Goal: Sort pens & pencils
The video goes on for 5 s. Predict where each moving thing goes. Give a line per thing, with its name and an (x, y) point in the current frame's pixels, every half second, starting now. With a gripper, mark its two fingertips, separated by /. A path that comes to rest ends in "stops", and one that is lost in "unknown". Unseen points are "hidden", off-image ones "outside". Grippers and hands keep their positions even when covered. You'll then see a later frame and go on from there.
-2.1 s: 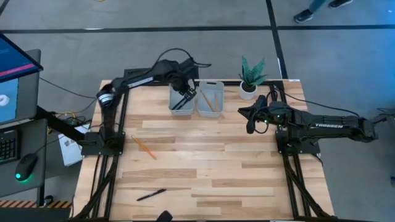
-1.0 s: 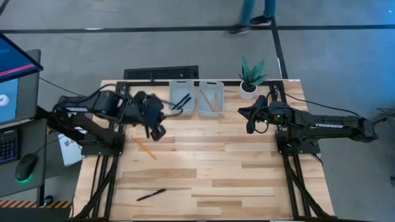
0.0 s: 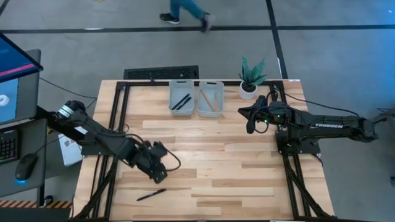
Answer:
black pen: (152, 195) (152, 195) (152, 195) (152, 195) (149, 193) (146, 190) (146, 189) (148, 184) (154, 171) (159, 157) (172, 127)
robot's left gripper: (161, 160)/(165, 167) (161, 174)/(165, 181) (159, 187)/(163, 194) (156, 189)/(160, 197) (149, 185)/(152, 189) (147, 183)/(148, 184) (148, 183)/(149, 184) (149, 183)/(150, 184) (157, 177)/(158, 178) (161, 157)/(162, 158) (175, 126)/(176, 127)

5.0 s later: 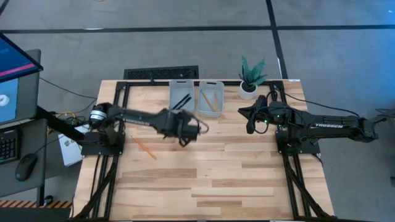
black pen: (172, 127) (180, 99) (183, 91) (181, 89) (180, 93) (179, 99) (179, 100) (178, 100) (178, 102) (181, 103) (181, 104)
robot's left gripper: (175, 126)/(176, 127) (184, 99)/(185, 100) (184, 87)/(185, 88) (182, 85)/(183, 86) (182, 89)/(182, 90) (179, 95)/(180, 96) (179, 98)/(180, 99) (179, 98)/(180, 99) (178, 97)/(180, 98) (178, 95)/(181, 97) (179, 75)/(183, 78)

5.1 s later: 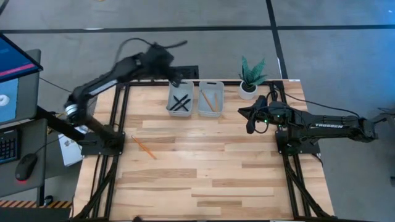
orange pencil: (144, 147) (144, 147) (144, 147) (144, 147) (144, 147) (144, 147) (146, 147) (148, 146) (151, 142) (154, 137) (154, 137)
robot's left gripper: (175, 71)/(179, 74) (152, 84)/(155, 86) (136, 106)/(141, 107) (138, 124)/(142, 124) (141, 139)/(146, 138) (136, 145)/(140, 143) (136, 147)/(140, 145) (142, 146)/(146, 144) (145, 140)/(149, 138) (151, 136)/(155, 135) (151, 137)/(154, 135)

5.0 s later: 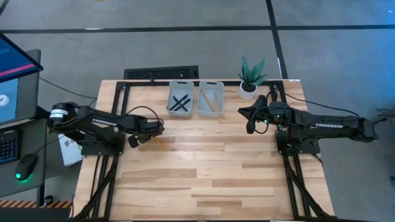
orange pencil: (154, 137) (153, 138) (153, 138) (153, 138) (155, 137) (162, 133) (170, 129) (179, 124) (190, 113) (202, 102) (207, 97)
robot's left gripper: (151, 137)/(154, 135) (150, 138)/(153, 137) (150, 139)/(153, 137) (150, 139)/(153, 138) (151, 139)/(151, 139) (155, 136)/(155, 136) (164, 130)/(165, 130) (181, 114)/(182, 114) (195, 100)/(195, 100) (205, 98)/(205, 98) (208, 96)/(208, 96)
robot's right gripper: (238, 111)/(239, 109) (238, 111)/(239, 109) (238, 112)/(239, 110) (238, 112)/(239, 110) (238, 112)/(239, 110) (238, 112)/(239, 110) (238, 112)/(239, 110) (238, 111)/(239, 110) (236, 110)/(236, 108) (231, 107)/(231, 103) (222, 110)/(221, 107)

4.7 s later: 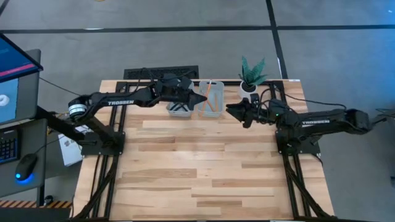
robot's right gripper: (227, 109)/(227, 105) (218, 110)/(217, 106) (206, 108)/(207, 104) (202, 107)/(202, 105) stops

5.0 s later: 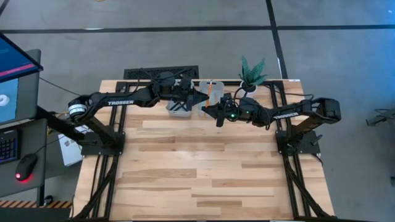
orange pencil: (208, 98) (207, 98) (212, 90) (218, 85) (216, 80) (208, 89) (207, 92) (207, 94) (207, 94) (207, 99) (207, 102)
robot's left gripper: (208, 95)/(209, 96) (206, 87)/(206, 89) (199, 85)/(199, 86) (197, 87)/(198, 88) (197, 87)/(198, 88) (197, 89)/(197, 91) stops
robot's right gripper: (202, 109)/(202, 108) (202, 107)/(203, 106) (207, 98)/(208, 98) (212, 92)/(213, 93) (210, 90)/(210, 91) (201, 97)/(202, 98) (201, 100)/(202, 100) (203, 102)/(204, 102) (203, 102)/(204, 102) (202, 102)/(204, 103) (201, 99)/(205, 100)

